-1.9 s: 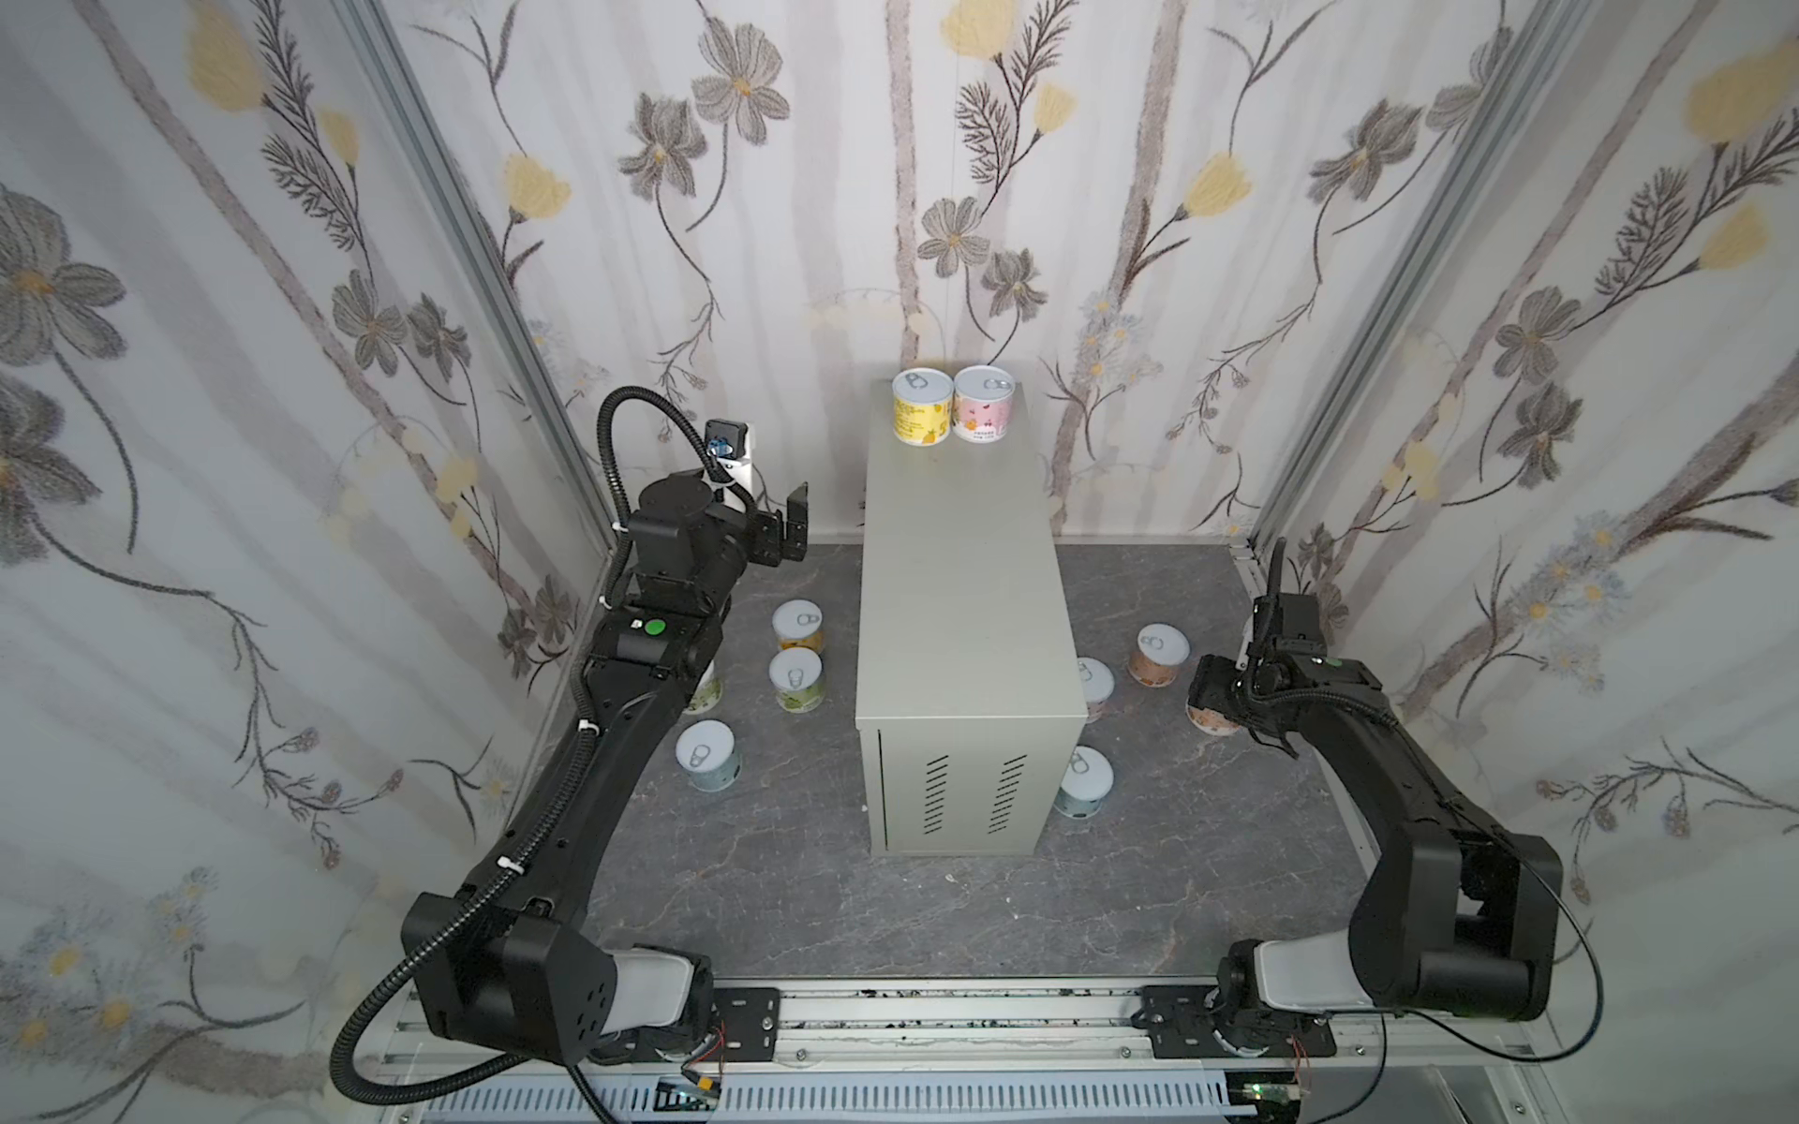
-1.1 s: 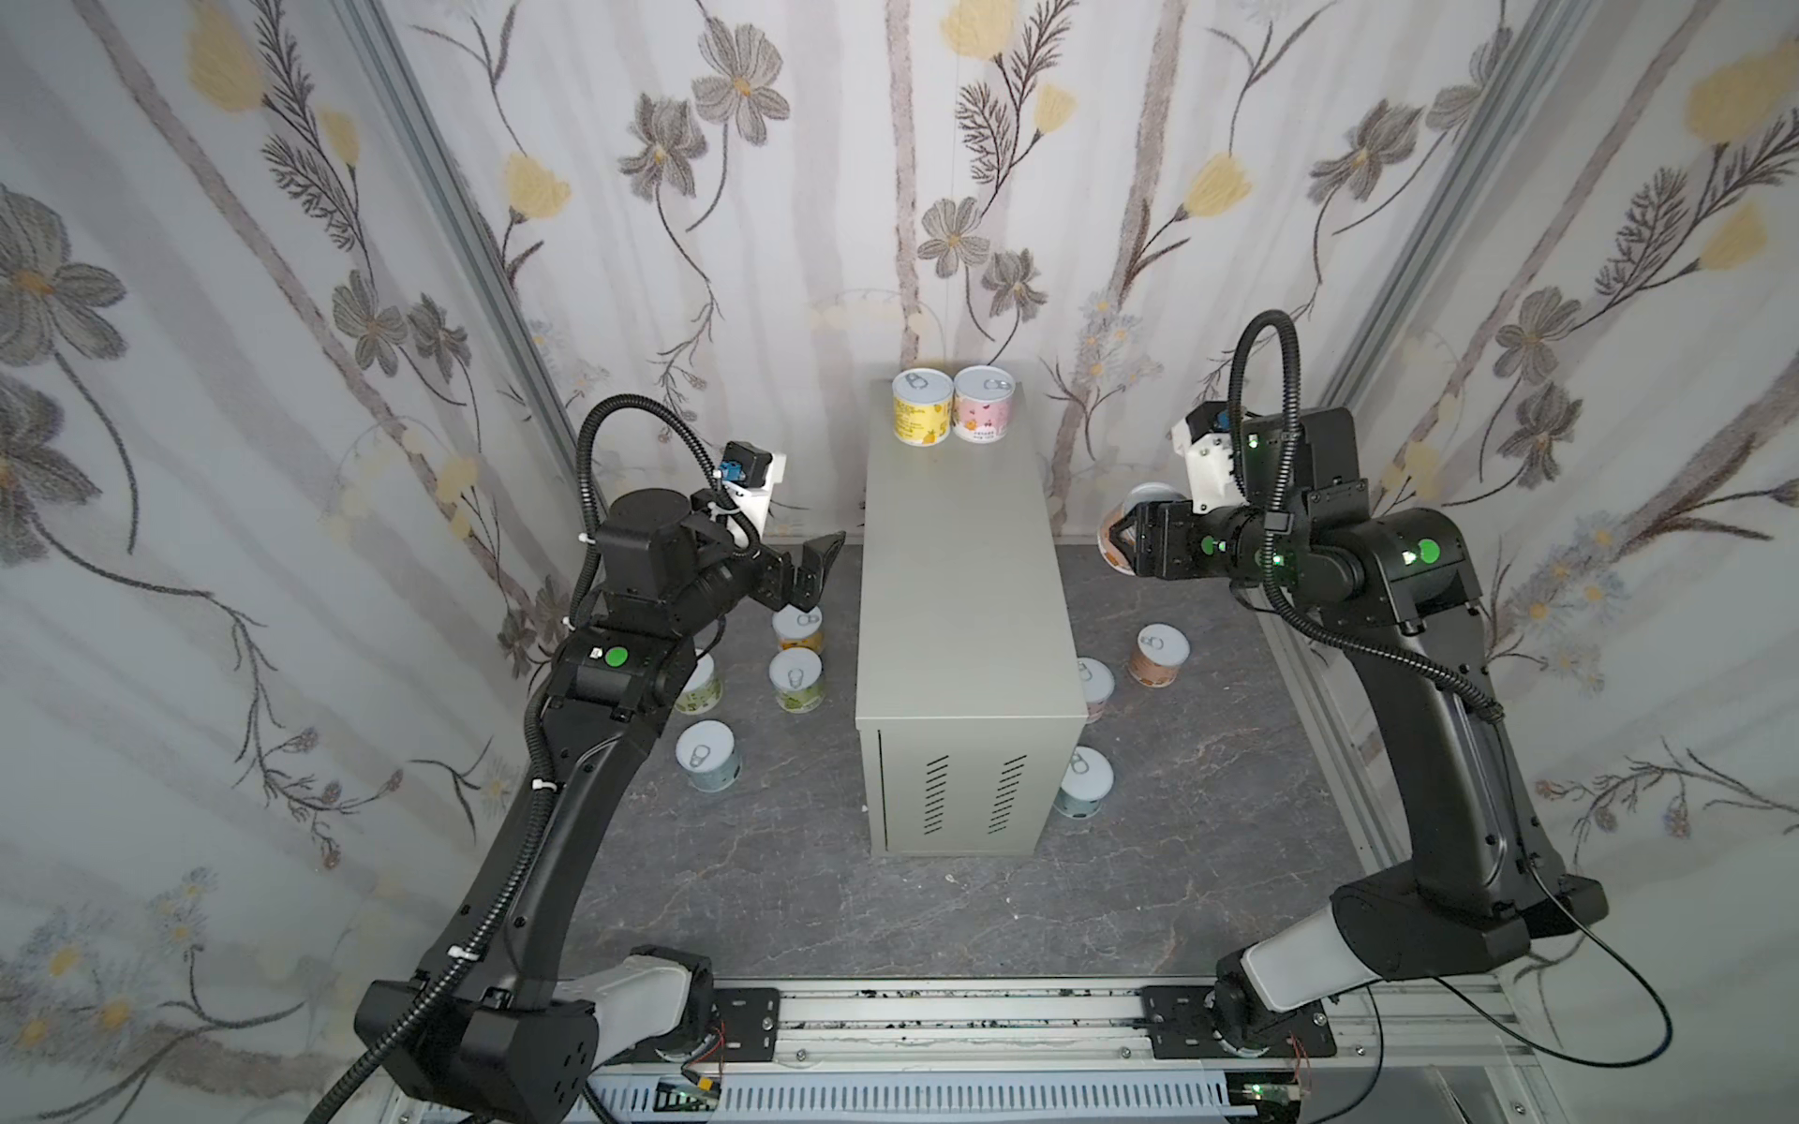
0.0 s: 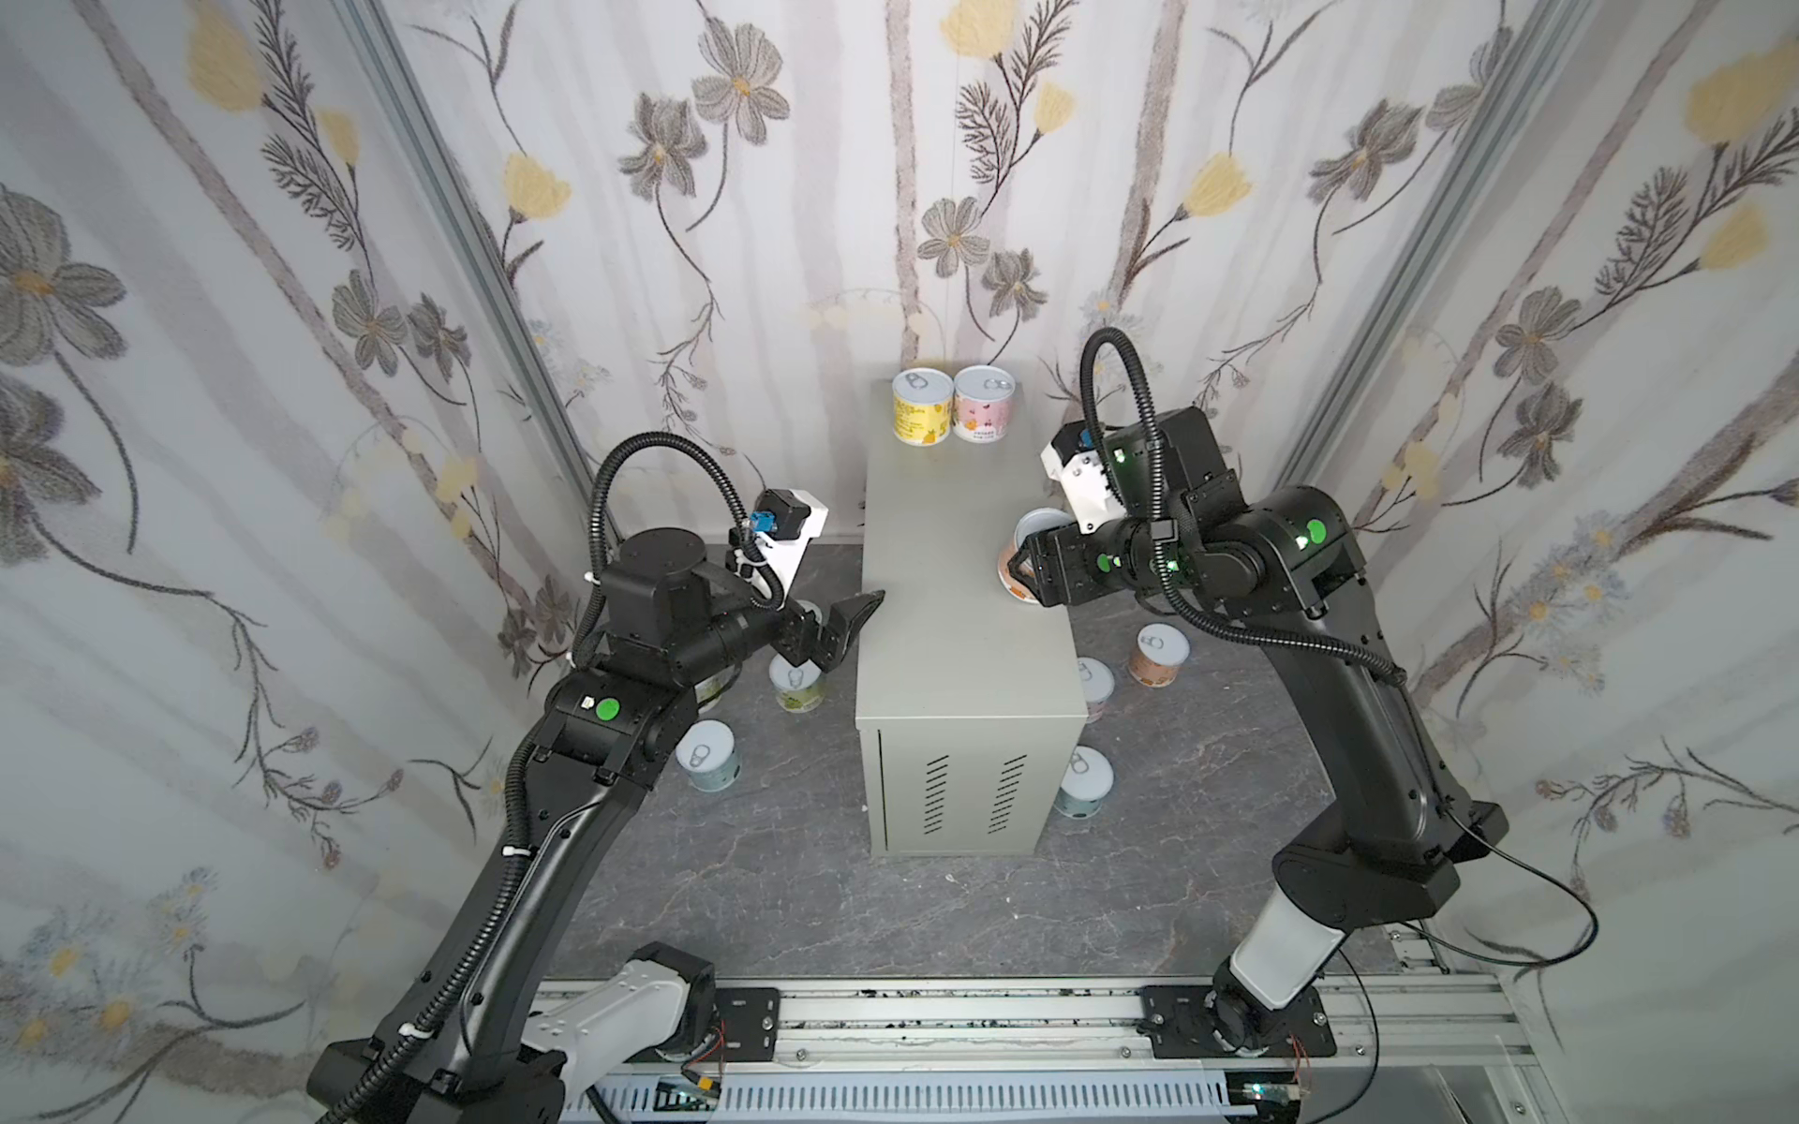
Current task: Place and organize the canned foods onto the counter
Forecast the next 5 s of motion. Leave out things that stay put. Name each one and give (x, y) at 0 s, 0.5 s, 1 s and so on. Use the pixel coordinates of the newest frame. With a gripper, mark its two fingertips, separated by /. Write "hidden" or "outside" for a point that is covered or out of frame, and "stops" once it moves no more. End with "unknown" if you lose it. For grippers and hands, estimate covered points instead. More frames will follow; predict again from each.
orange-labelled can: (1037, 554) (1023, 551) (1020, 549) (1017, 549) (1015, 556) (1001, 540) (991, 505) (994, 482) stops
robot's left gripper: (813, 537)/(881, 594) (816, 541)/(884, 597) (813, 543)/(882, 599) (810, 543)/(879, 598) (807, 543)/(877, 598) (804, 544)/(875, 599) (805, 542)/(875, 596) (809, 542)/(877, 595) (812, 538)/(880, 591) (812, 526)/(881, 576) (812, 505)/(881, 552)
robot's right gripper: (1016, 566)/(1073, 549) (1003, 562)/(1059, 544) (1002, 562)/(1058, 544) (996, 559)/(1052, 541) (994, 564)/(1052, 544) (982, 550)/(1039, 531) (967, 505)/(1022, 490) (968, 506)/(1028, 490) (964, 508)/(1033, 489) (969, 525)/(1043, 506) (960, 511)/(1032, 491)

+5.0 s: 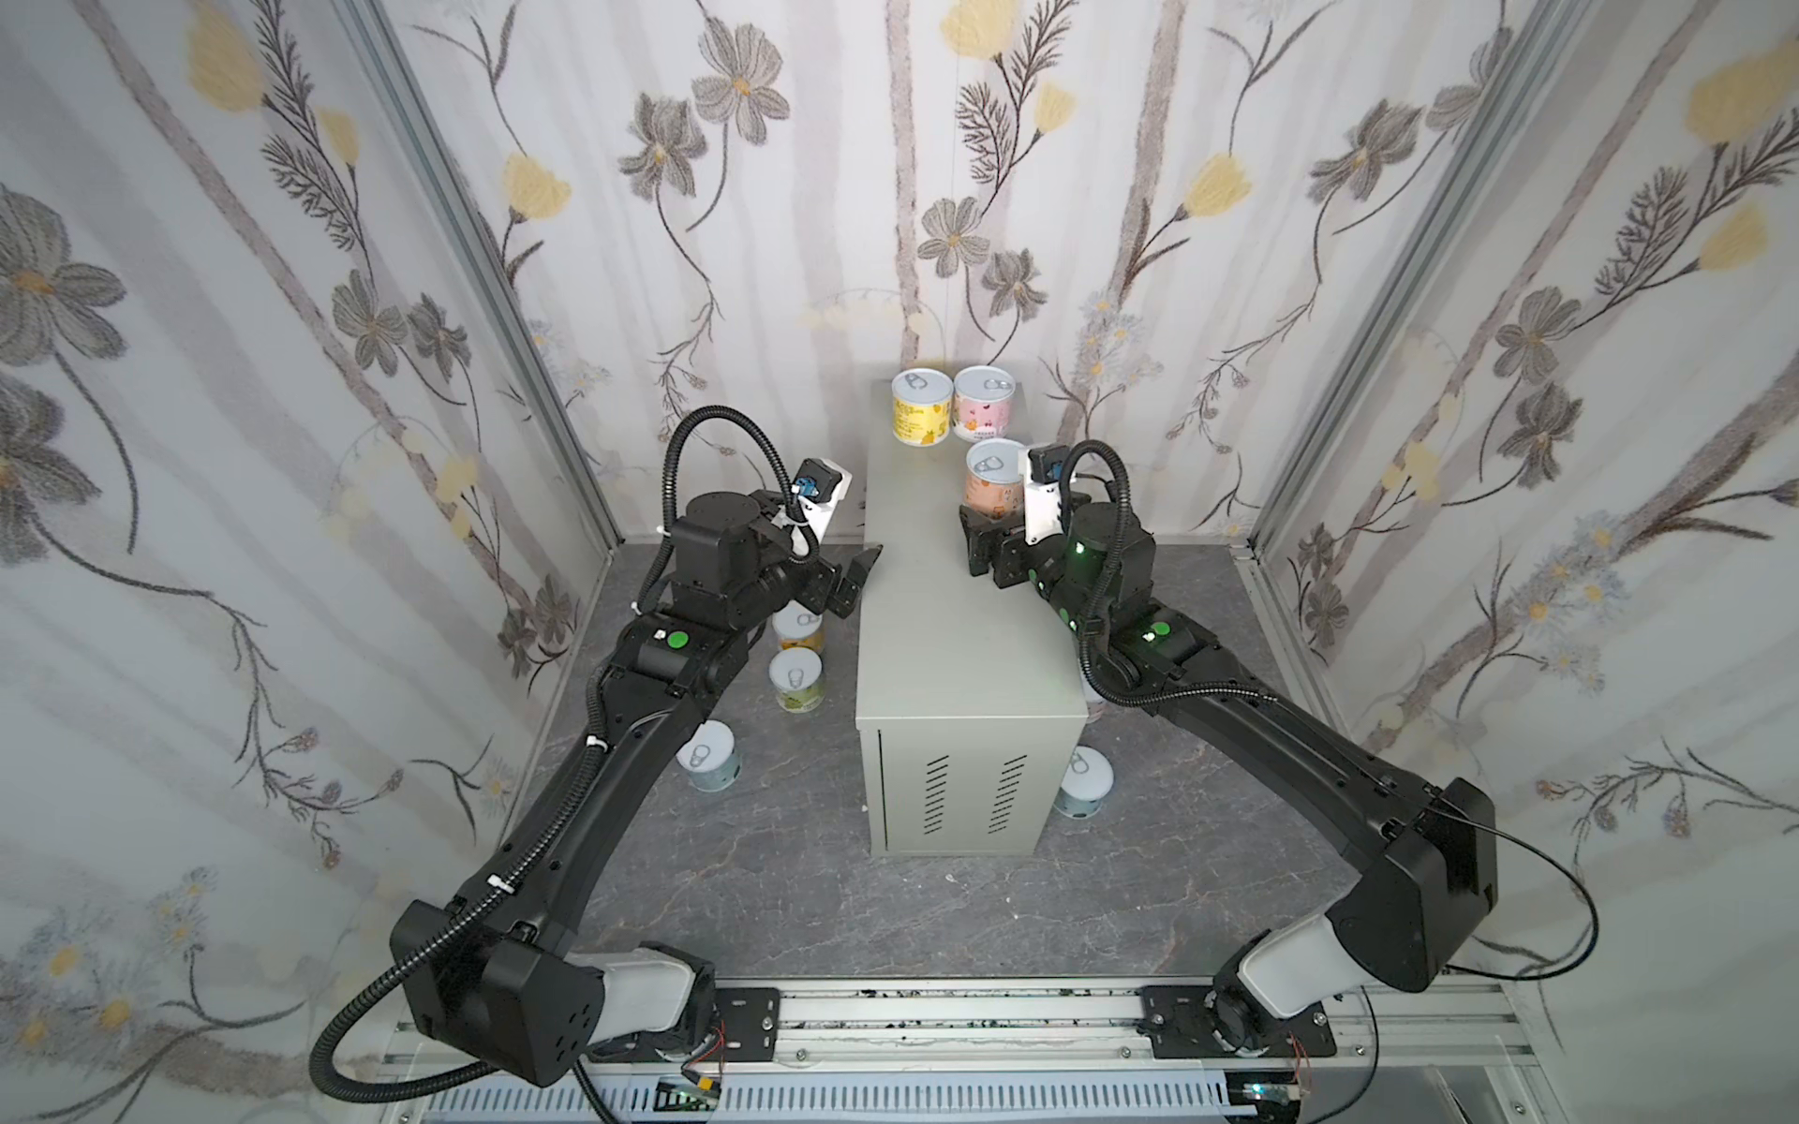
robot's right gripper: (960, 511)/(1032, 491) (959, 492)/(1017, 477) (960, 476)/(1014, 462) (966, 469)/(1020, 456) stops

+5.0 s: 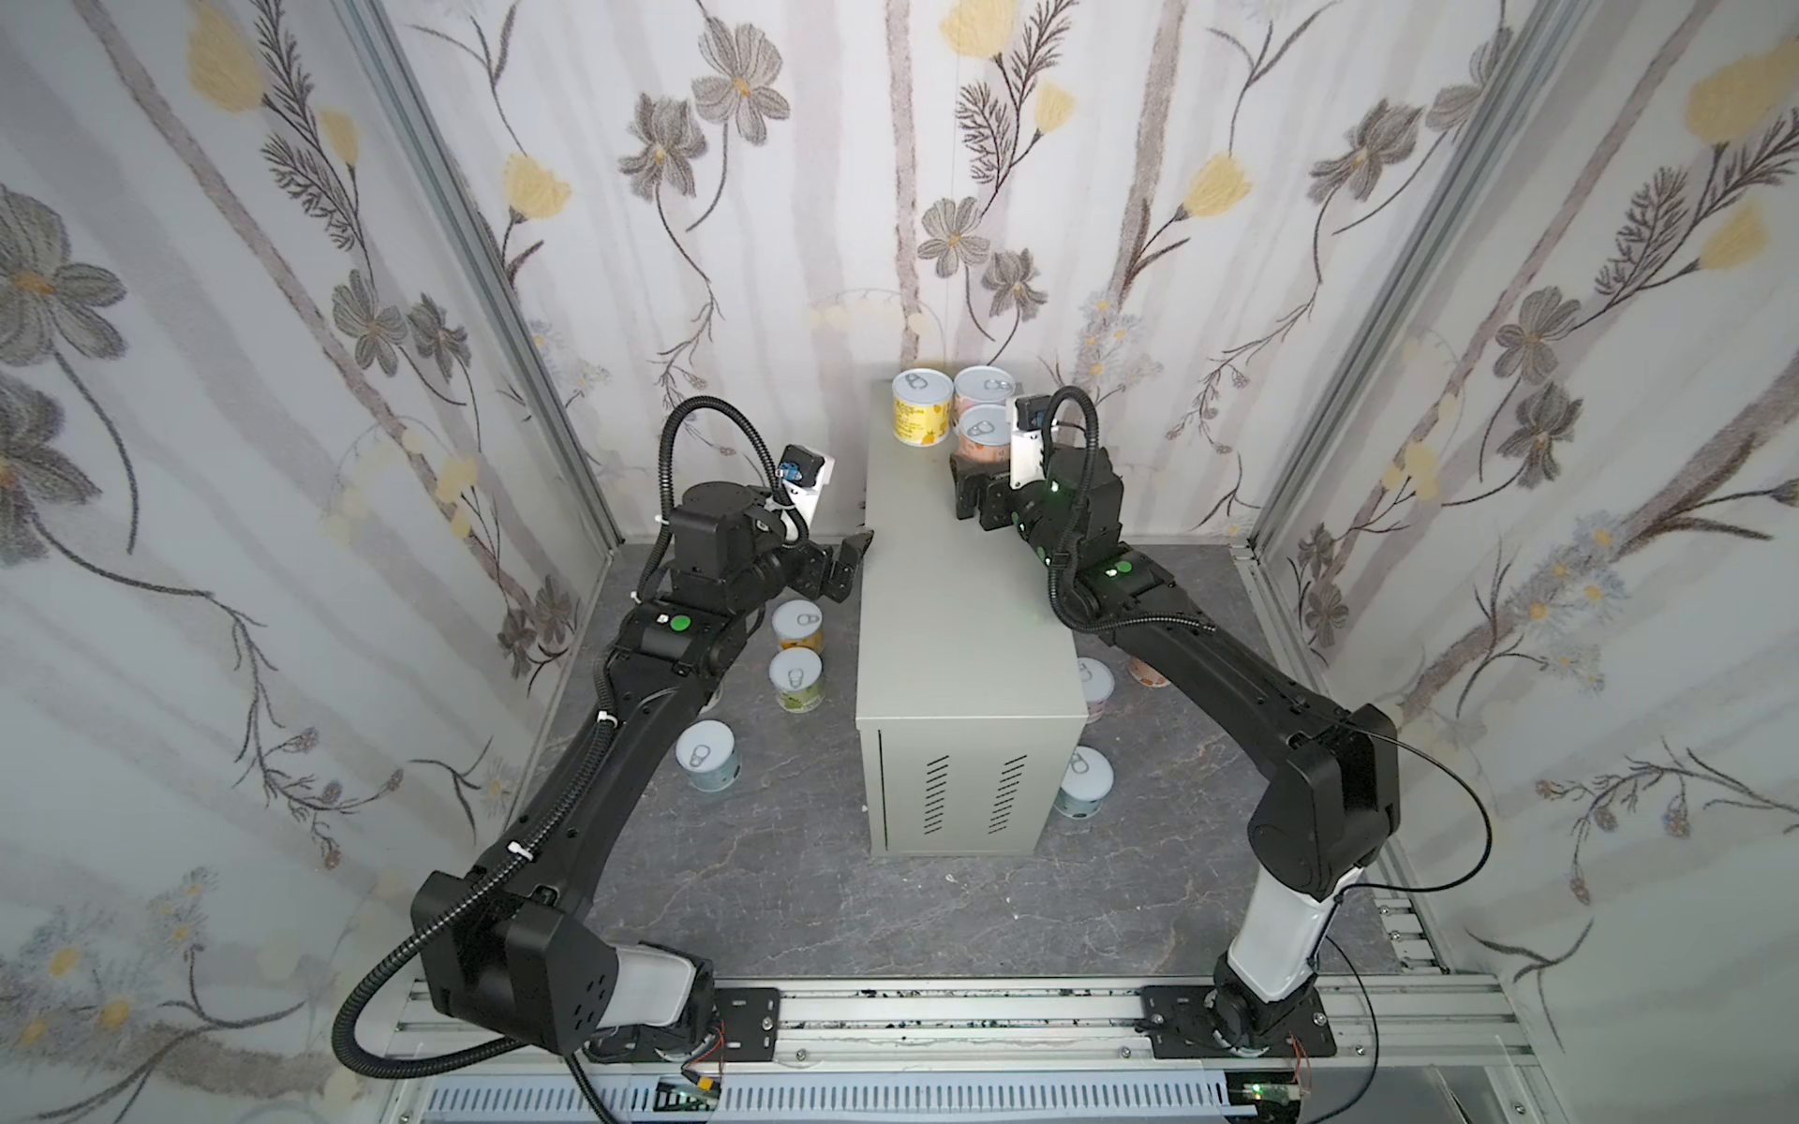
green-labelled can: (796, 680) (796, 680) (796, 680) hidden hidden hidden hidden hidden hidden (762, 534) (799, 478)
robot's left gripper: (800, 502)/(870, 540) (760, 586)/(830, 599) (748, 656)/(815, 646) (746, 688)/(813, 677) (765, 702)/(831, 693) (768, 699)/(832, 690) (766, 692)/(825, 682) (769, 692)/(816, 683) (756, 685)/(803, 676) (728, 577)/(787, 576) (779, 467)/(838, 481)
robot's right gripper: (955, 464)/(1026, 449) (970, 477)/(1043, 460) (1026, 511)/(1104, 498) (1069, 538)/(1147, 531) (1136, 537)/(1218, 540) (1126, 540)/(1205, 542) (1117, 544)/(1193, 546) (1113, 545)/(1188, 545) (1124, 532)/(1202, 529) (1117, 490)/(1198, 466) (1078, 476)/(1141, 435)

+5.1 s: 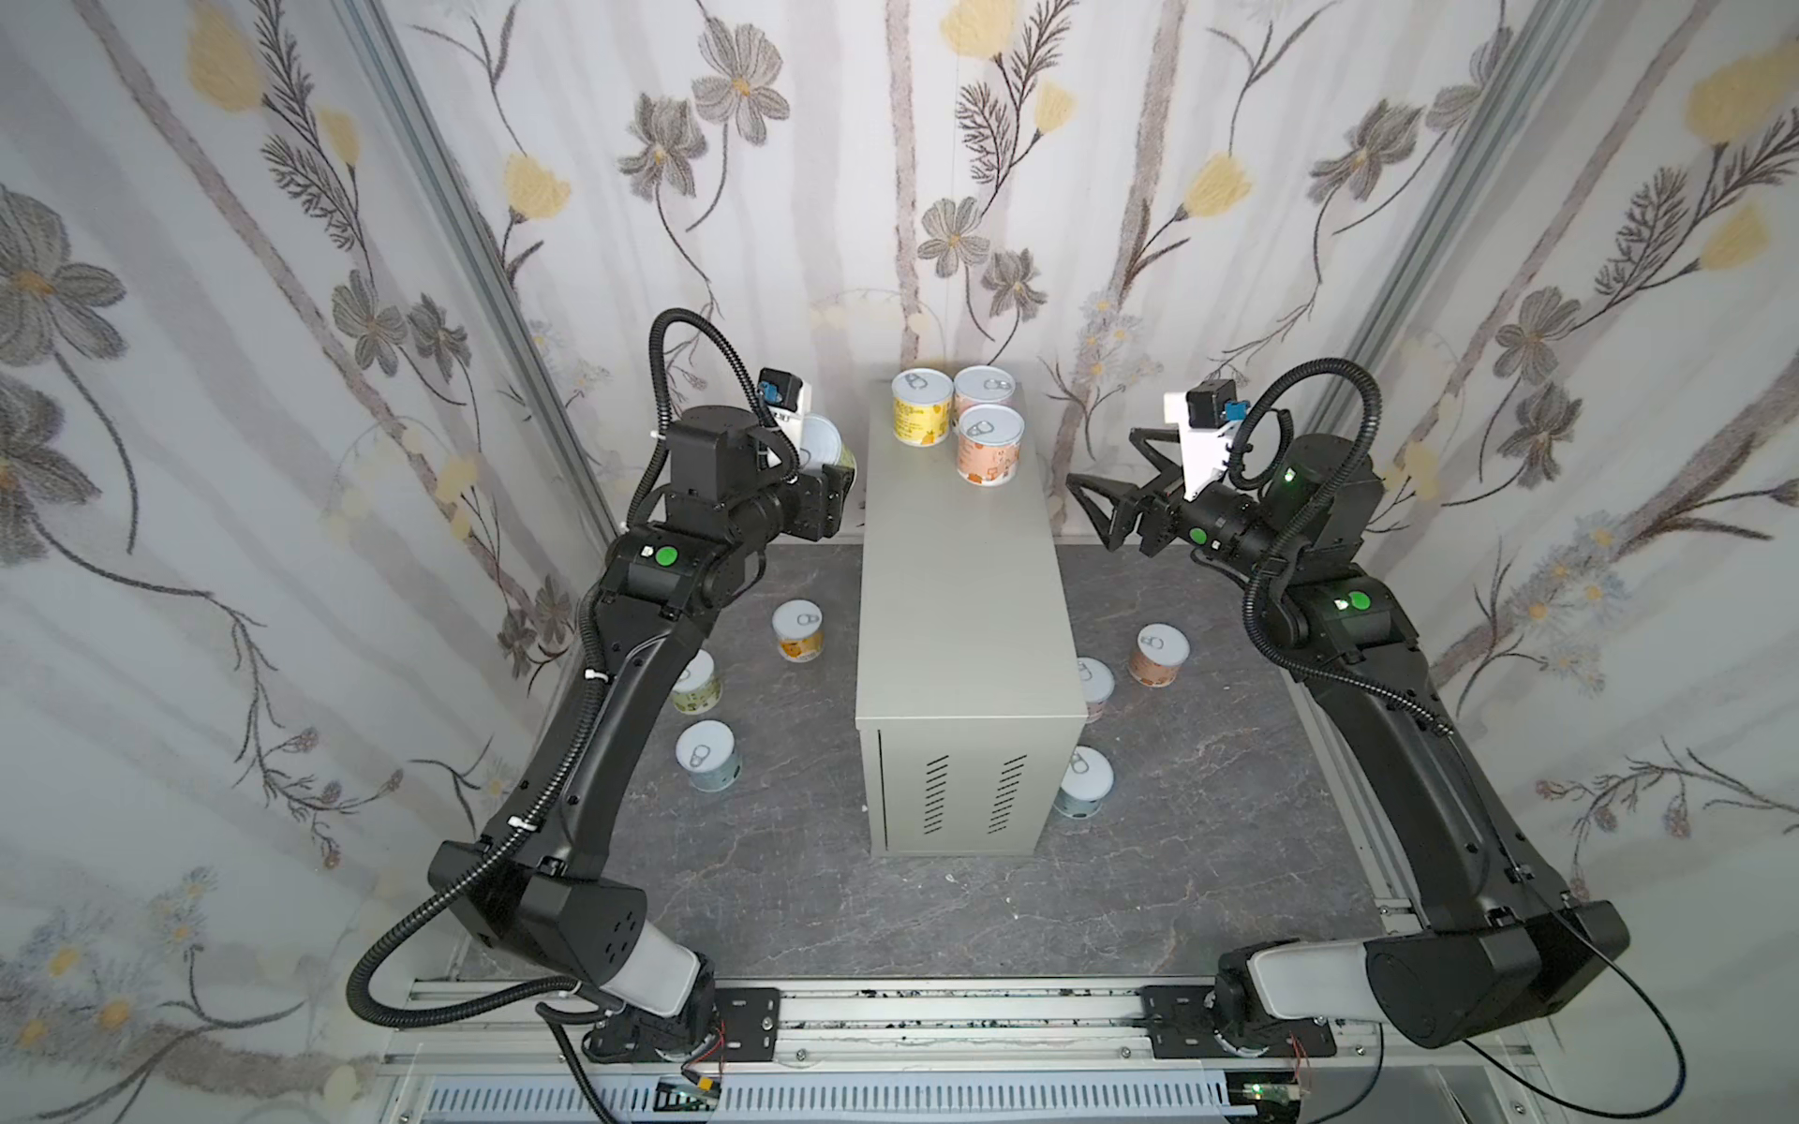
green-labelled can: (812, 458) (883, 450) (906, 469) (911, 478) (912, 479) (917, 470) (921, 461) stops
robot's left gripper: (794, 459)/(851, 474) (864, 449)/(916, 471) (886, 473)/(934, 498) (888, 477)/(939, 504) (883, 467)/(937, 496) (891, 461)/(939, 486) (892, 447)/(941, 471) (890, 452)/(948, 481) (882, 458)/(944, 493) (857, 466)/(913, 502) (862, 451)/(911, 488)
robot's right gripper: (1070, 478)/(1131, 436) (1049, 489)/(1101, 444) (1041, 492)/(1091, 448) (1036, 485)/(1085, 441) (1040, 489)/(1092, 445) (1039, 494)/(1092, 451) (1034, 500)/(1086, 459) (1026, 501)/(1077, 460) (1019, 501)/(1068, 459) (999, 496)/(1048, 453) (991, 486)/(1042, 445)

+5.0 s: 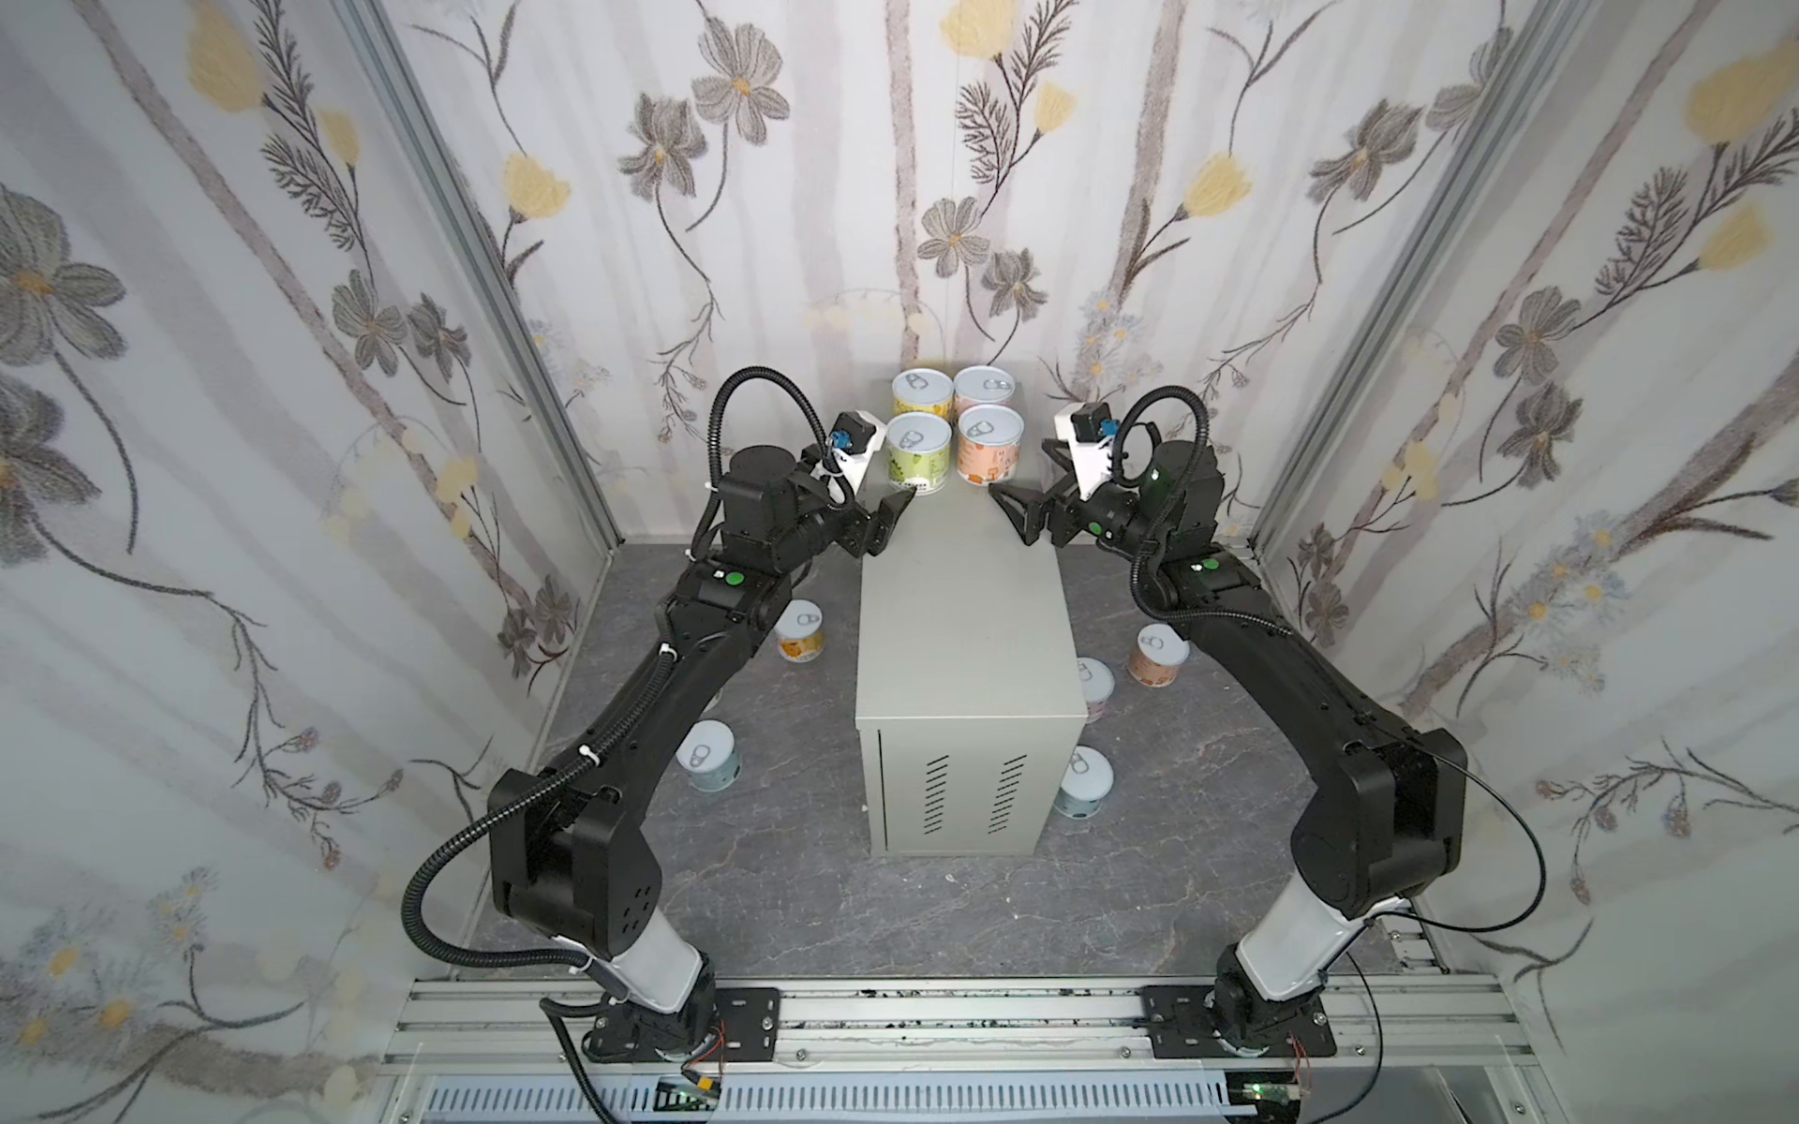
robot's left gripper: (862, 451)/(911, 488) (880, 442)/(920, 475) (889, 439)/(925, 468) (890, 437)/(926, 466) (892, 440)/(927, 469) (894, 439)/(930, 468) (895, 440)/(931, 469) (887, 437)/(934, 476) (858, 434)/(918, 480) (789, 442)/(866, 486) (753, 473)/(834, 507)
robot's right gripper: (991, 486)/(1042, 445) (987, 478)/(1039, 438) (987, 475)/(1038, 436) (986, 472)/(1036, 435) (986, 470)/(1035, 433) (988, 468)/(1031, 436) (987, 466)/(1030, 434) (985, 467)/(1031, 432) (1001, 473)/(1056, 428) (1152, 521)/(1226, 510) (1180, 610)/(1247, 631)

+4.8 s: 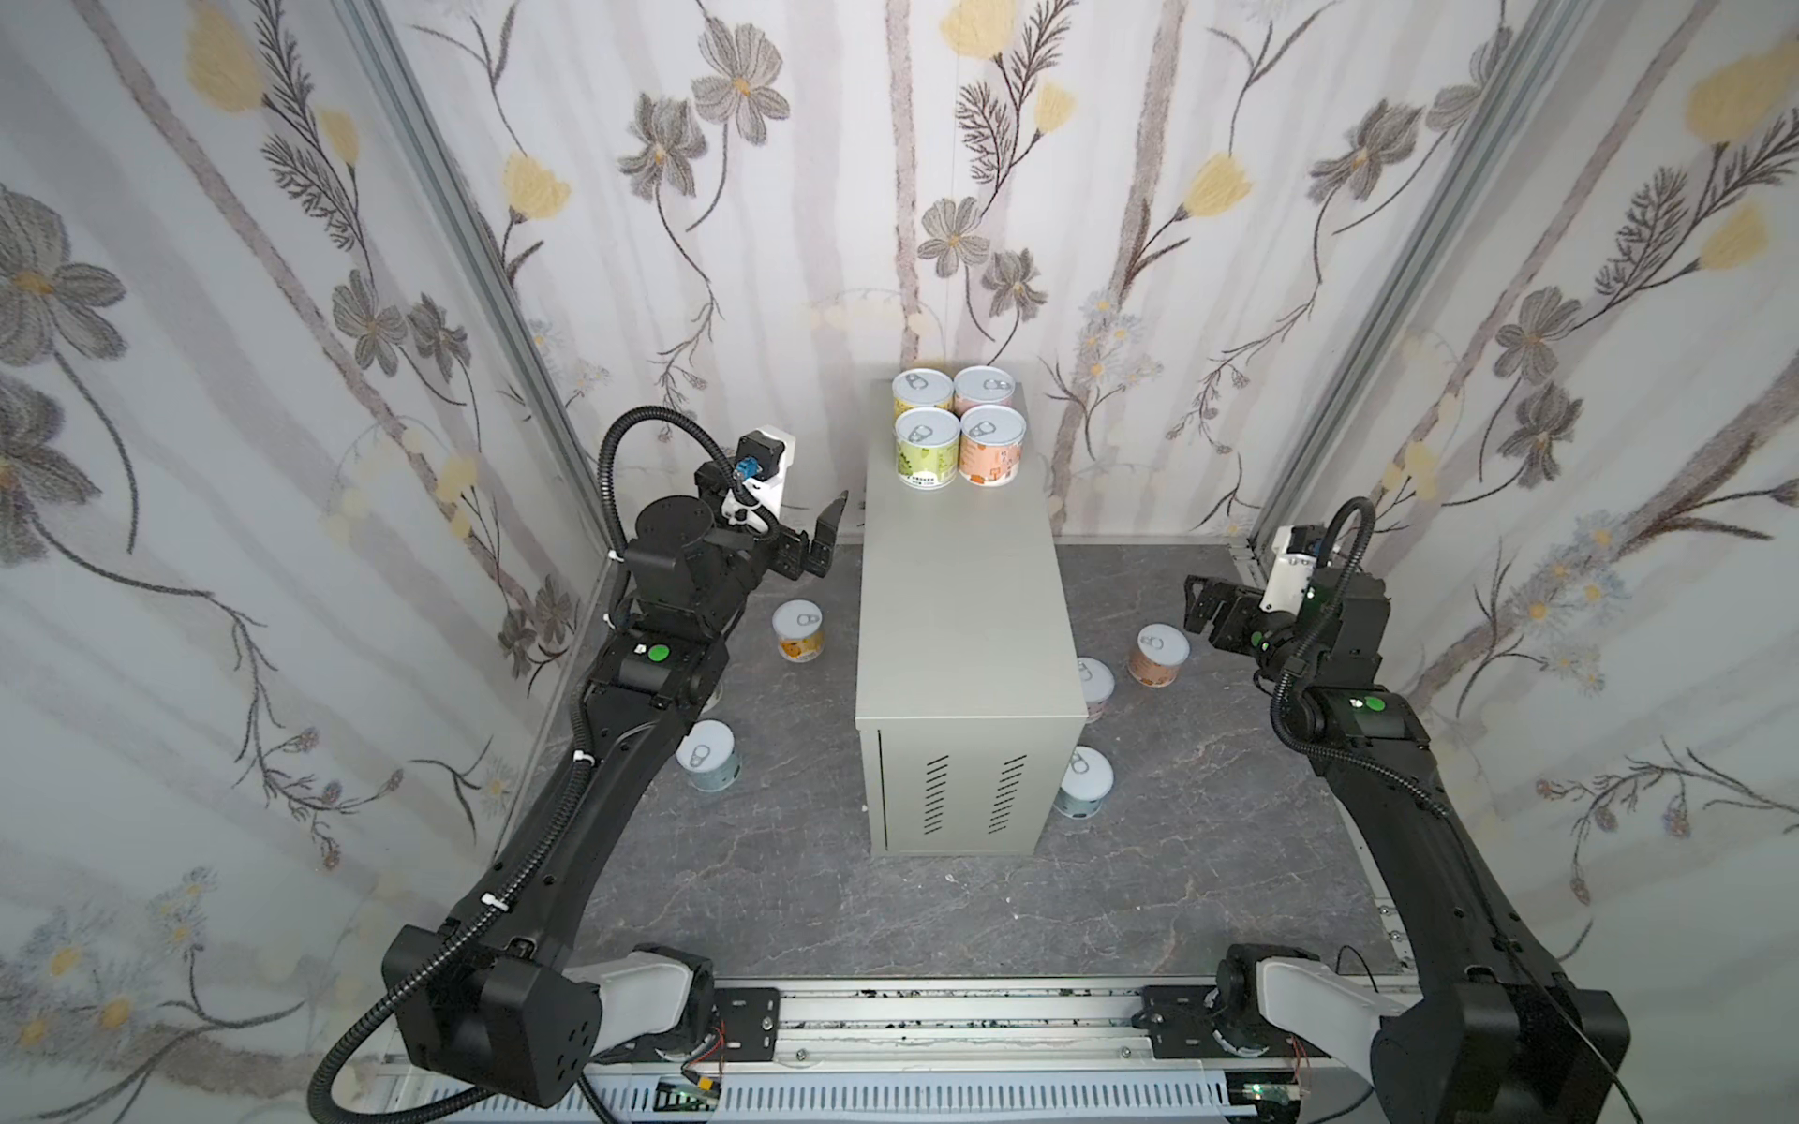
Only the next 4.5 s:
orange-labelled can: (1158, 655) (1158, 655) (1158, 655) (1158, 655) (1150, 658) (1160, 656) (1182, 618) (1211, 556) (1138, 547) (1064, 538)
robot's left gripper: (759, 457)/(841, 495) (745, 492)/(824, 521) (738, 508)/(814, 533) (744, 494)/(819, 519) (747, 494)/(821, 519) (742, 495)/(818, 521) (727, 505)/(806, 532) (732, 517)/(810, 547) (732, 518)/(810, 550) (739, 525)/(815, 562)
robot's right gripper: (1187, 581)/(1257, 598) (1156, 639)/(1220, 657) (1134, 650)/(1193, 665) (1127, 647)/(1185, 657) (1124, 644)/(1173, 650) (1134, 651)/(1178, 655) (1167, 608)/(1217, 612) (1187, 545)/(1248, 545) (1108, 507)/(1169, 494) (1021, 525)/(1075, 502)

